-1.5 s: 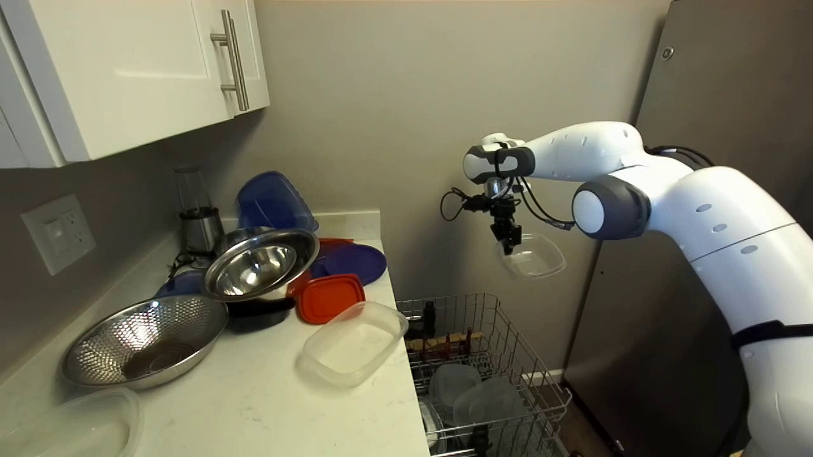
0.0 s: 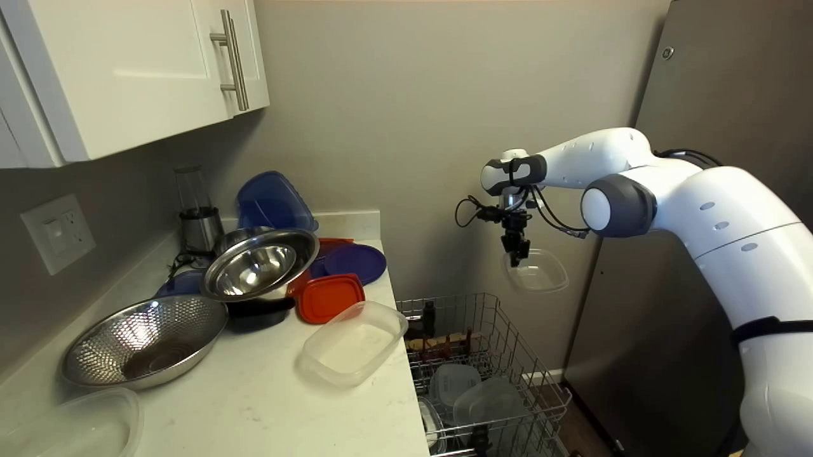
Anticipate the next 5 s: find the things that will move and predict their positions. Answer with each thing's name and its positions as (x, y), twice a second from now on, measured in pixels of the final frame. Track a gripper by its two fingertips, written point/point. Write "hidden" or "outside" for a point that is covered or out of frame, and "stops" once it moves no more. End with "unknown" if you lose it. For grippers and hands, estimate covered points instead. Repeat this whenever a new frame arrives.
small clear plastic container: (536, 270) (525, 271) (492, 271) (454, 269) (428, 267) (421, 257) (409, 263) (398, 267) (385, 274) (375, 284) (375, 285)
gripper: (517, 267)/(516, 267) (514, 266)/(513, 266) (484, 264)/(484, 264) (460, 263)/(461, 263) (442, 260)/(443, 260) (436, 254)/(437, 254) (425, 264)/(426, 264) (417, 266)/(418, 267) (404, 273)/(405, 273) (393, 285)/(394, 285) (393, 286)/(394, 286)

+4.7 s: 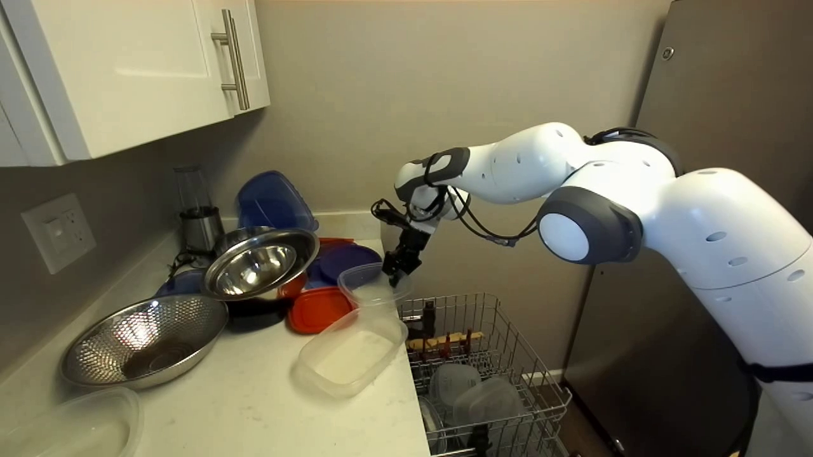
gripper: (391, 287)/(393, 287) (395, 282)/(396, 282) (398, 281)/(399, 281) (395, 283)/(396, 283) (393, 285)/(397, 285) (387, 285)/(402, 286) (385, 272)/(407, 273) (378, 254)/(401, 252) (379, 237)/(402, 235) (388, 228)/(411, 225) (388, 229)/(411, 226)

